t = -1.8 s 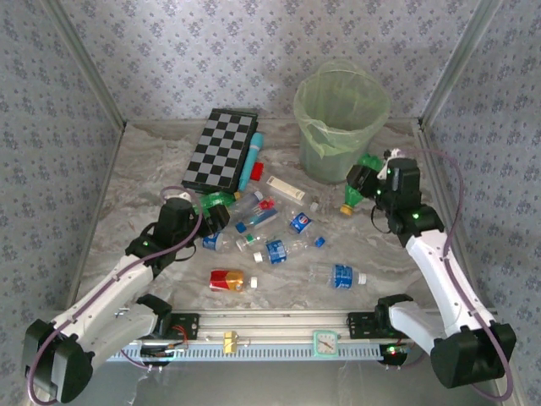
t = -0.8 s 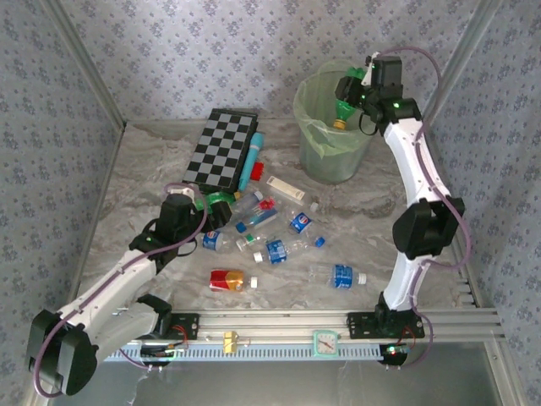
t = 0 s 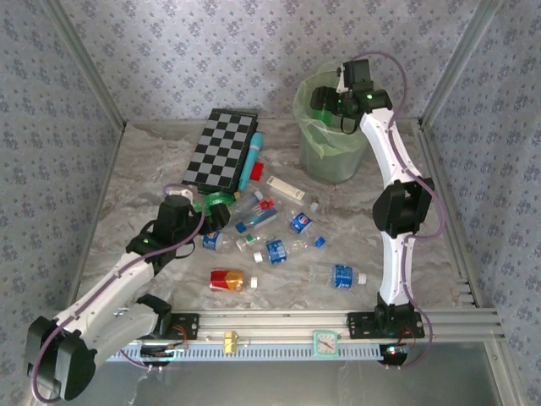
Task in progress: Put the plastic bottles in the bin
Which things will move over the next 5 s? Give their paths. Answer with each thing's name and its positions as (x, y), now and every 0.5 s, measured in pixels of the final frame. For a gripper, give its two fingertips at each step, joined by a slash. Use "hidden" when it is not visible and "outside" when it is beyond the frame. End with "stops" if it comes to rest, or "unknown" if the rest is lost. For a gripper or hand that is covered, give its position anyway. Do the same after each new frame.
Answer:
green bottle with yellow cap: (324, 112) (322, 129) stops
blue-label water bottle with white cap: (336, 276) (336, 276) (336, 276) (336, 276) (335, 276) (327, 271) (315, 265) (308, 268) (314, 271) (316, 271) (321, 266)
robot's right gripper: (317, 101)/(341, 106) (322, 87)/(352, 94) (327, 143)/(358, 148) (333, 216)/(361, 229) (334, 247)/(360, 267) (324, 254)/(347, 276) (313, 241)/(336, 261) (300, 236)/(327, 251) (309, 245)/(336, 262) (310, 261)/(334, 276) (314, 264)/(330, 275)

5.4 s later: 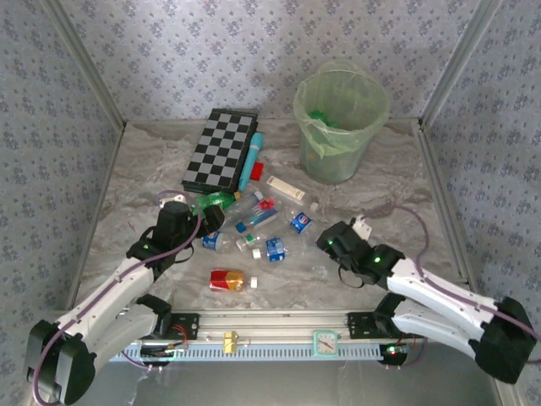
blue-label water bottle with white cap: (332, 255) (355, 175) (355, 107) (347, 94) (336, 117) (334, 136) stops
robot's left gripper: (193, 222)/(218, 211) (197, 223)/(221, 211) (195, 224)/(218, 211) (194, 227)/(218, 215) (196, 230)/(219, 217) (196, 230)/(219, 217) (199, 245)/(220, 227) (210, 270)/(231, 250) (220, 281)/(245, 264) (217, 267)/(242, 251) (210, 272)/(237, 256)
robot's right gripper: (325, 239)/(339, 249) (354, 166)/(368, 176) (344, 87)/(360, 94) (335, 94)/(349, 100) (327, 101)/(346, 109) (329, 91)/(357, 101) (318, 133)/(350, 134) (318, 180)/(348, 185) (318, 184)/(349, 190) (290, 210)/(318, 205) (273, 235)/(299, 223)

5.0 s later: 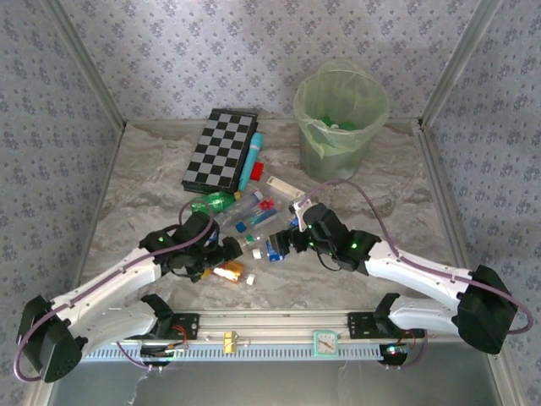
red and gold label bottle: (229, 270) (230, 270) (226, 273) (224, 268) (231, 244) (247, 217) (254, 214) (257, 212) (283, 176) (339, 99) (338, 95)
robot's left gripper: (211, 271)/(237, 255) (213, 285)/(237, 264) (214, 281)/(234, 260) (214, 279)/(226, 266) (225, 236)/(236, 227) (245, 215)/(255, 206) (250, 213)/(259, 204) (244, 216)/(261, 198) (197, 211)/(211, 190) (185, 237)/(199, 216) (183, 241)/(198, 220)
robot's right gripper: (273, 235)/(299, 223) (287, 239)/(314, 227) (297, 237)/(324, 226) (294, 238)/(321, 227) (275, 237)/(298, 223) (260, 239)/(277, 225) (257, 239)/(269, 228) (259, 235)/(266, 229) (284, 203)/(293, 199) (337, 119)/(349, 118) (335, 112)/(345, 113)

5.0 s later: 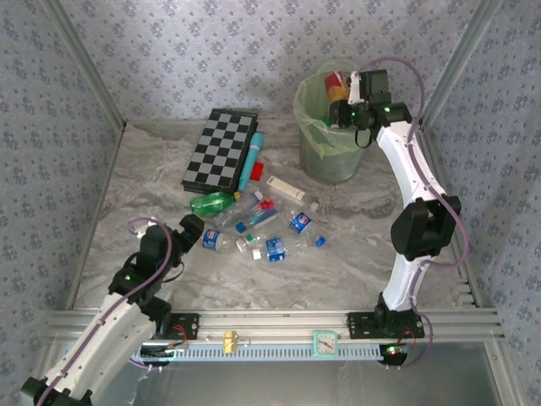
red and gold label bottle: (338, 95) (330, 125) (327, 128) stops
blue-label water bottle with white cap: (280, 249) (280, 249) (280, 249) (280, 249) (280, 249) (280, 249) (281, 250) (283, 251) (289, 246) (310, 205) (341, 143)
robot's left gripper: (183, 242)/(199, 221) (183, 243)/(199, 222) (184, 243)/(201, 222) (190, 238)/(208, 217) (193, 234)/(211, 214) (192, 232)/(209, 212) (190, 235)/(207, 215) (189, 235)/(207, 215) (190, 236)/(207, 216) (191, 234)/(210, 214) (185, 231)/(202, 211)
robot's right gripper: (334, 113)/(345, 114) (326, 115)/(346, 116) (334, 114)/(360, 115) (320, 187)/(344, 190) (294, 229)/(319, 234) (287, 237)/(310, 253) (280, 236)/(299, 253) (283, 239)/(298, 252) (286, 234)/(299, 244) (294, 206)/(310, 210) (336, 128)/(353, 132)

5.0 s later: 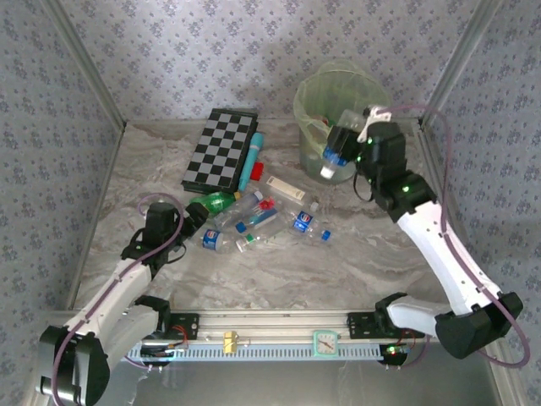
blue-label water bottle with white cap: (341, 143) (363, 83) (356, 105) (350, 118) stops
Pepsi bottle with blue cap: (305, 223) (305, 223) (305, 223) (305, 223) (305, 223) (305, 223) (305, 223) (303, 222) (303, 215) (303, 208) (303, 200)
robot's left gripper: (185, 231)/(203, 211) (182, 231)/(198, 211) (178, 235)/(195, 214) (179, 236)/(195, 215) (182, 237)/(198, 216) (194, 224)/(213, 208) (208, 220)/(231, 208) stops
robot's right gripper: (336, 130)/(352, 134) (360, 67)/(378, 72) (350, 100)/(365, 103) (343, 100)/(368, 107) (341, 94)/(375, 98) (300, 172)/(331, 164) (294, 224)/(320, 209) (300, 235)/(319, 220) (299, 235)/(312, 222) (300, 233)/(310, 223) (298, 207)/(310, 199)

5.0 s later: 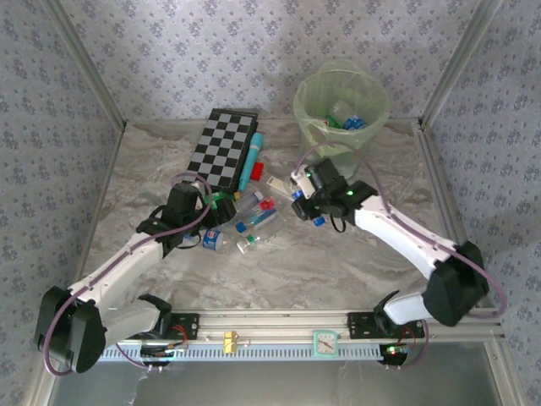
Pepsi bottle with blue cap: (303, 200) (321, 146) (340, 91) (334, 93) (324, 108) (317, 123) stops
robot's left gripper: (207, 219)/(231, 208) (205, 224)/(229, 213) (202, 224)/(226, 213) (200, 226)/(224, 214) (200, 226)/(224, 214) (200, 226)/(223, 214) (197, 233)/(218, 216) (196, 244)/(213, 222) (198, 248)/(214, 225) (199, 249)/(210, 233) (200, 242)/(209, 229)
robot's right gripper: (298, 207)/(310, 198) (325, 130)/(340, 125) (335, 82)/(350, 81) (322, 97)/(335, 99) (312, 109)/(329, 113) (317, 100)/(346, 105) (310, 153)/(342, 151) (283, 202)/(314, 197) (265, 203)/(296, 196) (266, 207)/(297, 198) (255, 216)/(284, 202)

